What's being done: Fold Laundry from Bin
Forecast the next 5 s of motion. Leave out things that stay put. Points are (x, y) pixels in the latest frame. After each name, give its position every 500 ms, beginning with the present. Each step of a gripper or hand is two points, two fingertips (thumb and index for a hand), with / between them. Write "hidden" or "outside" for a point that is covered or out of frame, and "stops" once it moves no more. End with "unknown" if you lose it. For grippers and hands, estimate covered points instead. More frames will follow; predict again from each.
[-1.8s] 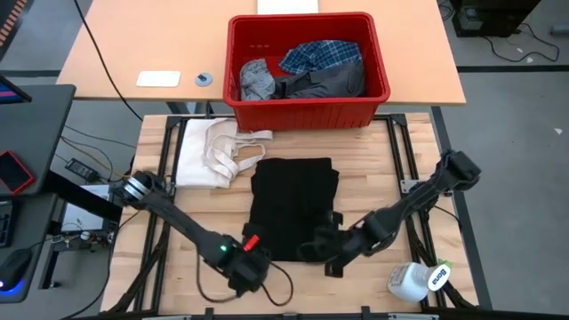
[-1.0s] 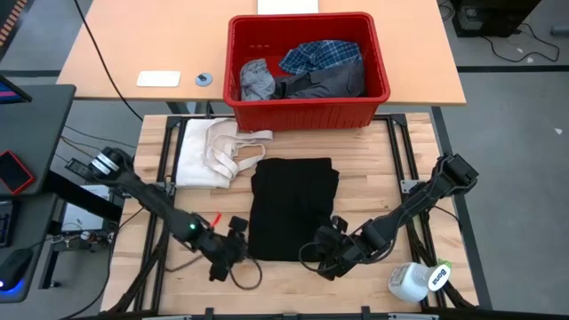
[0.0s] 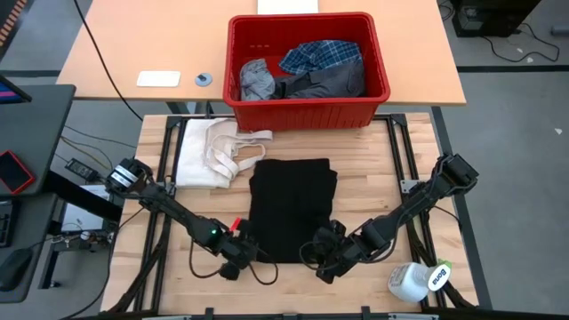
black pants: (291, 211) (288, 218) (286, 220) (287, 219) (299, 239) (307, 254) (305, 253) (297, 242) (298, 235) (304, 225) (310, 224)
robot's left gripper: (251, 253)/(250, 254) (255, 270)/(255, 270) (255, 267)/(255, 267) (256, 263)/(256, 264) (259, 272)/(259, 273) (265, 280)/(265, 281) (258, 265)/(258, 266) (252, 231)/(252, 231) (264, 216)/(264, 217) (274, 192)/(275, 192) (288, 195)/(289, 196)
robot's right gripper: (312, 258)/(315, 247) (327, 265)/(326, 252) (332, 268)/(329, 254) (336, 261)/(334, 253) (344, 274)/(343, 273) (355, 266)/(354, 265) (342, 234)/(342, 233) (333, 223)/(333, 221) (337, 225)/(337, 224) (347, 228)/(347, 227) (356, 240)/(360, 233)

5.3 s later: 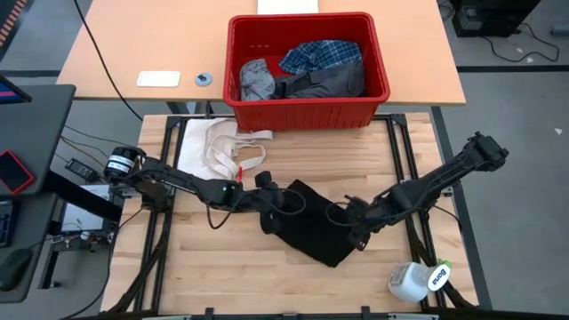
robot's left gripper: (288, 201)/(288, 202) (292, 201)/(292, 202) (295, 207)/(295, 208) (296, 193)/(296, 193) (300, 184)/(300, 184) (301, 183)/(301, 184) (305, 184)/(305, 185) stops
robot's right gripper: (353, 237)/(360, 228) (334, 194)/(341, 187) (312, 189)/(317, 183) (301, 204)/(303, 198) (312, 192)/(315, 186) (320, 203)/(322, 197) (309, 191)/(313, 182) (305, 192)/(308, 184) (304, 196)/(309, 184) (307, 192)/(309, 184) (309, 193)/(309, 192)

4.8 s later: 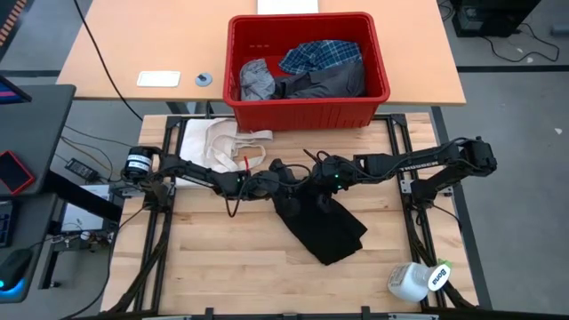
black pants: (318, 220) (318, 219) (325, 221) (325, 221) (329, 222) (329, 222) (329, 222) (330, 222) (329, 220) (328, 215) (328, 213)
robot's left gripper: (307, 183)/(307, 184) (300, 180)/(306, 193) (296, 210)/(296, 225) (307, 214)/(309, 226) (308, 221)/(310, 231) (307, 221)/(310, 230) (315, 220)/(317, 229) (316, 191)/(319, 200) (307, 191)/(311, 199) (311, 185)/(315, 193) (321, 192)/(323, 200)
robot's right gripper: (308, 192)/(309, 191) (313, 195)/(313, 194) (319, 192)/(320, 190) (319, 189)/(321, 188) (331, 184)/(333, 183) (333, 189)/(336, 184) (350, 196)/(355, 186) (325, 229)/(329, 218) (336, 255)/(340, 244) (357, 269)/(361, 258) (357, 222)/(363, 213)

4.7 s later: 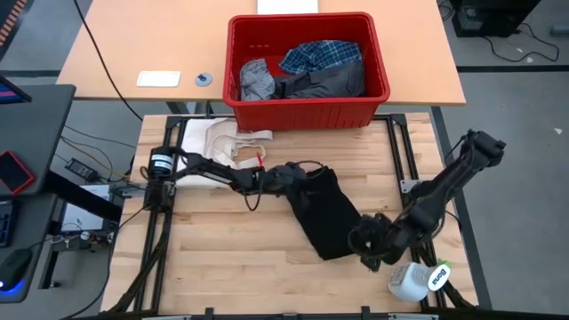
black pants: (328, 213) (328, 213) (328, 213) (339, 199) stops
hand on the right: outside outside outside outside outside outside outside outside (355, 297)/(374, 283) (359, 281)/(375, 269) outside
robot's left gripper: (315, 184)/(318, 192) (319, 206)/(320, 215) (295, 206)/(299, 214) (288, 219)/(291, 226) (298, 207)/(302, 214) (303, 144)/(308, 148) (280, 81)/(286, 86) (259, 68)/(265, 73) (258, 69)/(263, 75) (260, 68)/(265, 74) (254, 50)/(260, 56)
robot's right gripper: (355, 251)/(360, 241) (347, 225)/(352, 216) (315, 209)/(318, 201) (332, 190)/(337, 184) (322, 167)/(326, 162) (349, 125)/(351, 118) (326, 82)/(332, 76) (321, 77)/(328, 73) (321, 91)/(333, 83) (326, 98)/(332, 94) (329, 61)/(330, 61)

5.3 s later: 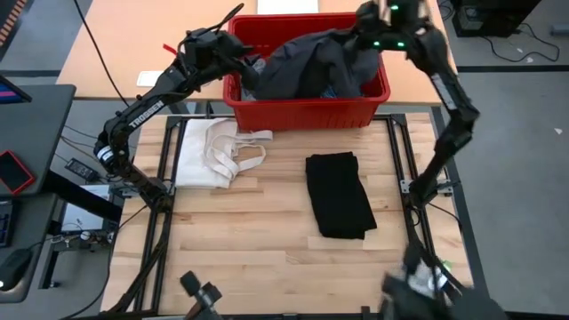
dark gray pants: (317, 66) (309, 92) (308, 139) (307, 194) (287, 197) (277, 191) (283, 194) (284, 195) (284, 194) (278, 202) (271, 213)
robot's left gripper: (254, 48)/(260, 54) (250, 59)/(253, 70) (268, 109)/(270, 119) (274, 174)/(279, 185) (265, 199)/(272, 218) (259, 199)/(266, 215) (260, 195)/(267, 206) (268, 199)/(274, 210) (270, 195)/(277, 205) (252, 188)/(252, 189) (240, 200)/(242, 205)
robot's right gripper: (331, 36)/(332, 36) (334, 48)/(334, 48) (325, 106)/(325, 106) (309, 162)/(309, 162) (291, 173)/(291, 172) (286, 164)/(287, 164) (288, 166)/(288, 165) (288, 167)/(288, 166) (287, 166)/(287, 166) (281, 170)/(281, 169) (279, 195)/(280, 189)

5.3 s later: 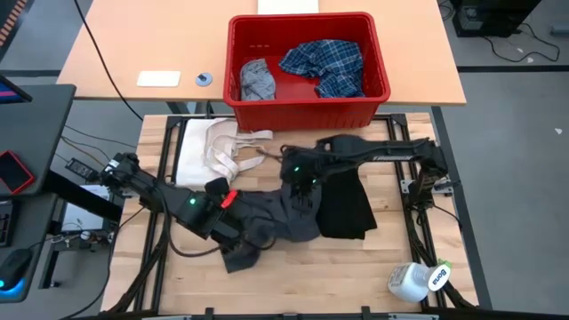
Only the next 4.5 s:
dark gray pants: (266, 220) (264, 220) (264, 220) (264, 220) (258, 215) (247, 222) (252, 212) (249, 231) (251, 229) (255, 220)
robot's left gripper: (238, 202)/(243, 216) (300, 213)/(303, 228) (304, 216)/(303, 241) (295, 219)/(285, 239) (284, 209)/(283, 215) (266, 195)/(266, 196) (249, 195)/(249, 197) (247, 209)/(246, 211) (247, 208)/(246, 210) (249, 192)/(249, 194)
robot's right gripper: (291, 198)/(293, 188) (314, 153)/(319, 142) (346, 124)/(354, 115) (351, 148)/(359, 141) (343, 163)/(349, 156) (341, 172)/(344, 161) (315, 186)/(316, 173) (305, 204)/(305, 190) (289, 214)/(285, 192) (294, 209)/(294, 204)

